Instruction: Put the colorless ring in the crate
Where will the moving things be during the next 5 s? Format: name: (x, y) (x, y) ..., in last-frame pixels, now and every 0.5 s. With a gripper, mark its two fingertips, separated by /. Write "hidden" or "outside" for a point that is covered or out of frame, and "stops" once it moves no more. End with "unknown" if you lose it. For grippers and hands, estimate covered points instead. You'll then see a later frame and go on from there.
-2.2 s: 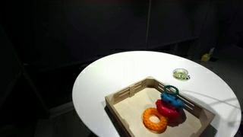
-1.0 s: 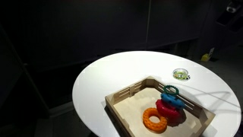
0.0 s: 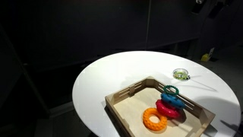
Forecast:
gripper: (211, 19)/(196, 14) (214, 27)/(198, 25) (214, 27)/(198, 26) (213, 28)/(197, 26) (209, 31)/(192, 30) (202, 40)/(186, 40) (199, 46)/(183, 47) (199, 49)/(183, 49) (197, 50)/(181, 50) (193, 57)/(179, 57) (194, 63)/(179, 64)

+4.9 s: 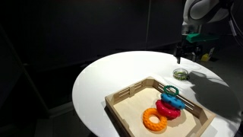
clear ring with beads: (180, 73) (180, 73) (180, 73) (180, 73) (179, 73) (178, 72) (177, 70) (175, 64) (176, 63) (175, 62) (169, 59)
gripper: (194, 62)/(179, 63) (194, 64)/(180, 66) (196, 65)/(182, 68) (195, 66)/(181, 69) (191, 70)/(178, 72) (185, 72)/(180, 73) (183, 70)/(179, 70) (182, 64)/(178, 64) (183, 64)/(179, 64) (182, 63)/(178, 64) (176, 59)/(172, 60)

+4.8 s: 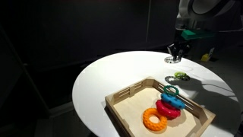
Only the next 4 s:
clear ring with beads: (172, 60) (165, 59) (161, 65) (163, 74) (166, 80) (168, 87) (169, 89) stops
gripper: (179, 61)/(175, 61) (172, 60)/(168, 60) (166, 65)/(162, 66) (169, 73)/(165, 75) (175, 82)/(171, 85) (180, 79)/(170, 87) (183, 71)/(171, 76) (194, 56)/(180, 60) (209, 41)/(195, 44)

